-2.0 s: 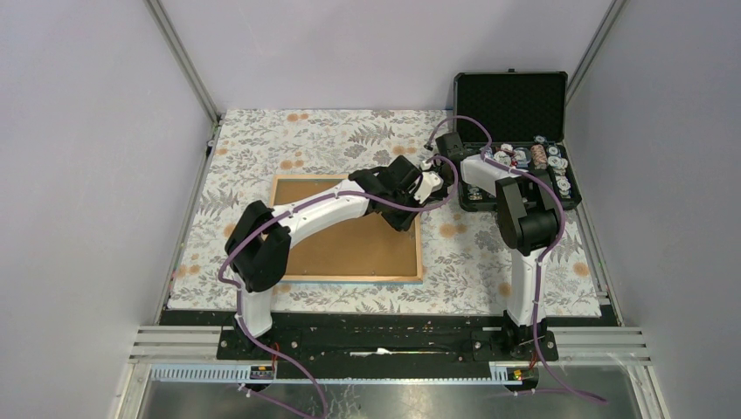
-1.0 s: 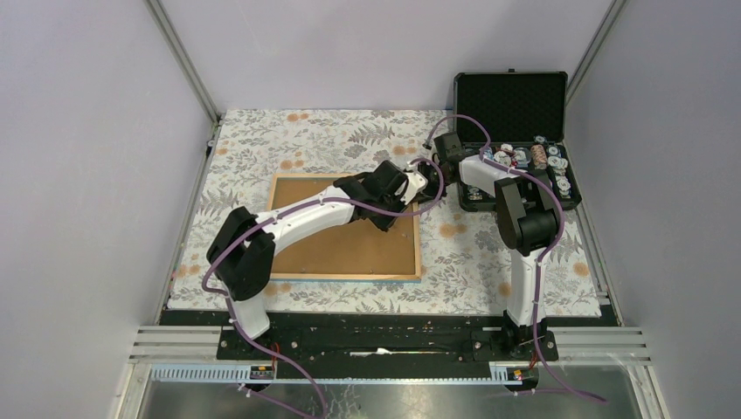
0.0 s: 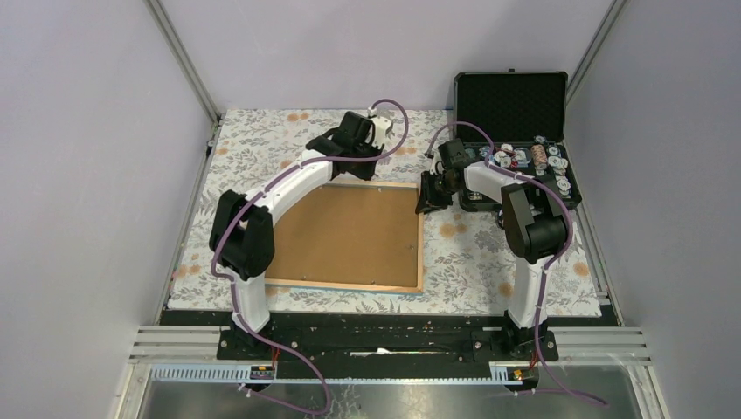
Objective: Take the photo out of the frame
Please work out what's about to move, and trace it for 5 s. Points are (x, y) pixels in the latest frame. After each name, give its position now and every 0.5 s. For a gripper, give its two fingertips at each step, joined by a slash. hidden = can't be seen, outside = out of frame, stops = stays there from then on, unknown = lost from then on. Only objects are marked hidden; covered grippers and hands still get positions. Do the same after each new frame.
robot's left gripper: (369, 171)/(373, 173) (378, 182)/(382, 185) (376, 182)/(380, 184) (373, 182)/(378, 185) (366, 184)/(370, 186) (366, 185)/(370, 187) (367, 184)/(371, 187) (368, 182)/(372, 185) (373, 183)/(376, 187) stops

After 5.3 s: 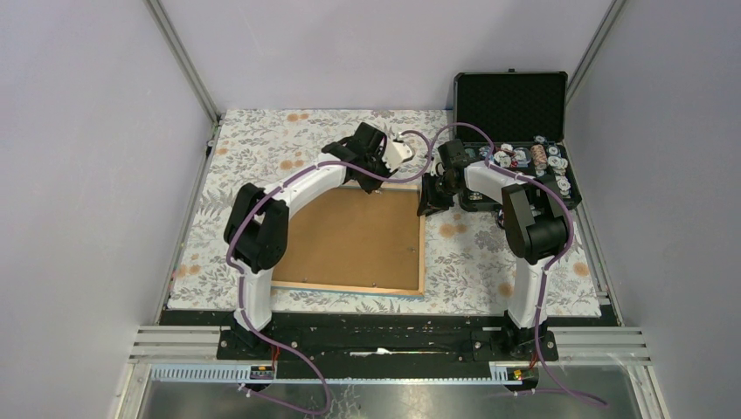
small screwdriver: (370, 186) (367, 187) (364, 189) (366, 191) (373, 191) (332, 180) (298, 175) (295, 179) (299, 178) (317, 181) (324, 182)
robot's left gripper: (375, 183)/(377, 186) (373, 182)/(375, 185) (370, 182)/(373, 187) (371, 188)/(373, 192) (373, 190)/(375, 194) (333, 179)/(337, 182) (293, 176)/(297, 177) (294, 181)/(299, 182) (297, 181)/(301, 181) (319, 179)/(323, 180) (324, 184)/(329, 185)
robot's right gripper: (419, 214)/(425, 215) (419, 214)/(425, 214) (419, 214)/(425, 214) (420, 214)/(425, 214) (420, 214)/(425, 214) (420, 214)/(425, 214) (410, 201)/(432, 195) (377, 183)/(395, 170) (359, 193)/(372, 178) (365, 192)/(369, 186) (371, 196)/(373, 192)

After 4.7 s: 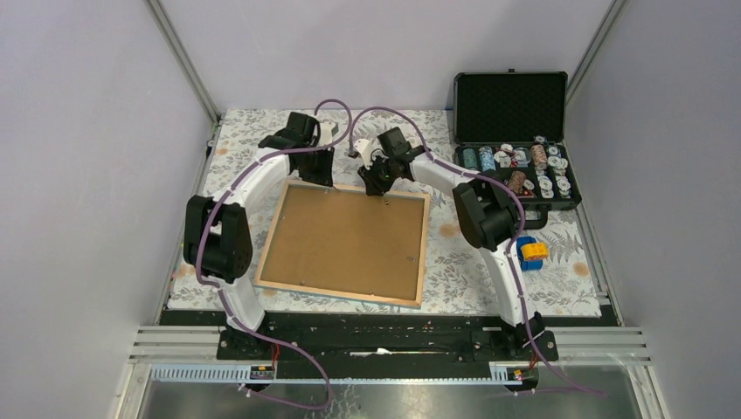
robot's left gripper: (326, 183)/(330, 184) (322, 183)/(326, 184) (320, 182)/(324, 183) (308, 181)/(313, 182) (310, 181)/(315, 182) (315, 181)/(320, 182) (317, 184)/(321, 186) (318, 188)/(322, 190) (315, 191)/(319, 193) (315, 180)/(320, 181) (321, 179)/(325, 180)

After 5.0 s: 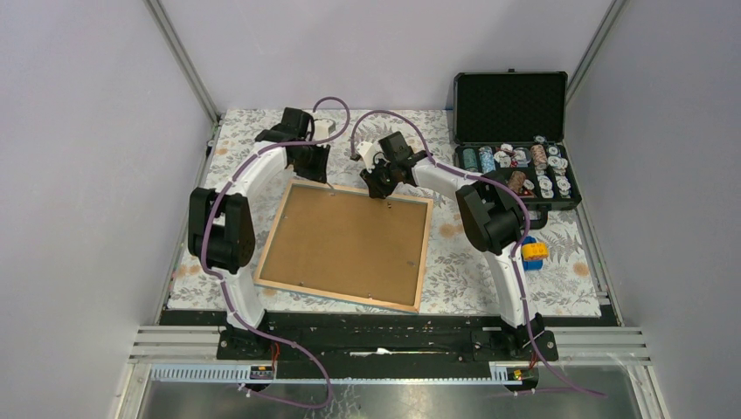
wooden picture frame: (348, 242) (350, 242) (350, 242) (350, 236) (351, 221) (347, 219) (347, 219) (347, 219) (347, 219) (350, 228) (353, 236)
small screwdriver: (324, 182) (325, 185) (324, 184) (319, 180) (313, 172) (314, 168) (318, 169) (319, 170) (319, 169) (324, 168) (336, 168)
robot's left gripper: (322, 180)/(326, 181) (324, 185)/(328, 186) (320, 187)/(324, 188) (314, 172)/(318, 173) (310, 171)/(315, 172) (311, 167)/(316, 167) (317, 167)/(321, 167) (317, 169)/(321, 170) (317, 169)/(321, 169) (320, 168)/(324, 169) (341, 170)/(345, 171)
robot's right gripper: (373, 196)/(376, 191) (373, 196)/(376, 191) (373, 196)/(376, 191) (390, 187)/(394, 184) (415, 195)/(420, 194) (403, 237)/(414, 231) (394, 160)/(410, 150) (394, 167)/(408, 164) (392, 166)/(403, 166) (405, 180)/(407, 180) (399, 188)/(420, 183)

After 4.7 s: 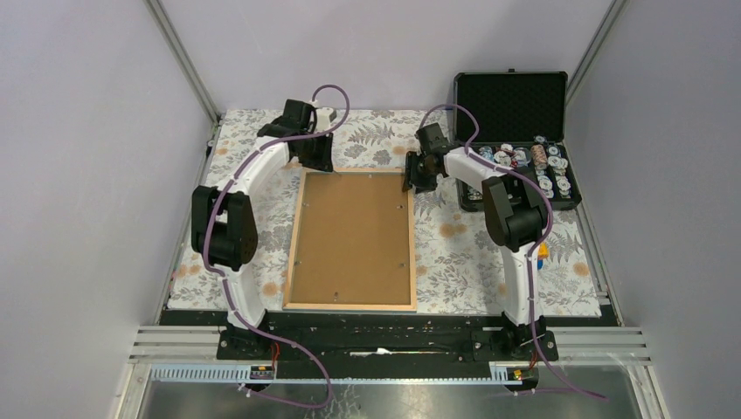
small screwdriver: (329, 168) (342, 169) (351, 169) (354, 170) (361, 170) (365, 172) (364, 171) (359, 171) stops
robot's left gripper: (328, 168)/(332, 169) (346, 169)/(350, 170) (350, 171)/(354, 172) (352, 170)/(356, 170) (359, 170)/(363, 171) (364, 172)/(368, 173) (362, 171)/(366, 171) (358, 169)/(362, 170) stops
robot's right gripper: (403, 190)/(416, 191) (394, 175)/(414, 166) (387, 178)/(401, 168) (391, 175)/(397, 170) stops

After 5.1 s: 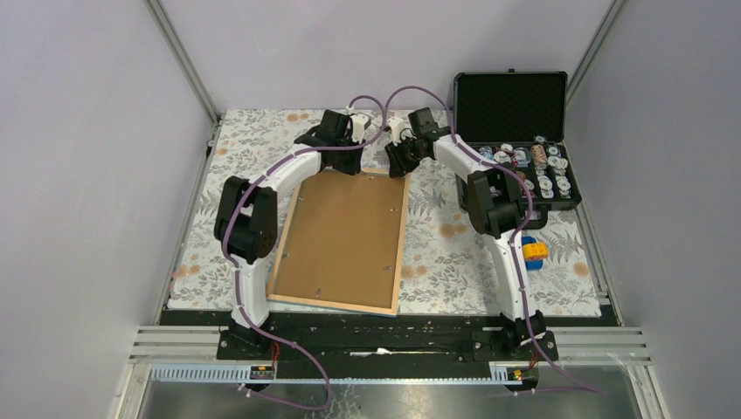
small screwdriver: (355, 170) (362, 172) (361, 175) (360, 177) (341, 178) (296, 176) (293, 182) (295, 184) (297, 186) (305, 184) (310, 182)
robot's left gripper: (355, 168)/(359, 170) (362, 170)/(365, 172) (360, 173)/(364, 175) (357, 176)/(361, 178) (343, 177)/(347, 178) (298, 176)/(302, 178) (290, 182)/(294, 184) (293, 187)/(297, 190) (294, 189)/(298, 191) (301, 184)/(305, 186) (308, 181)/(312, 184)

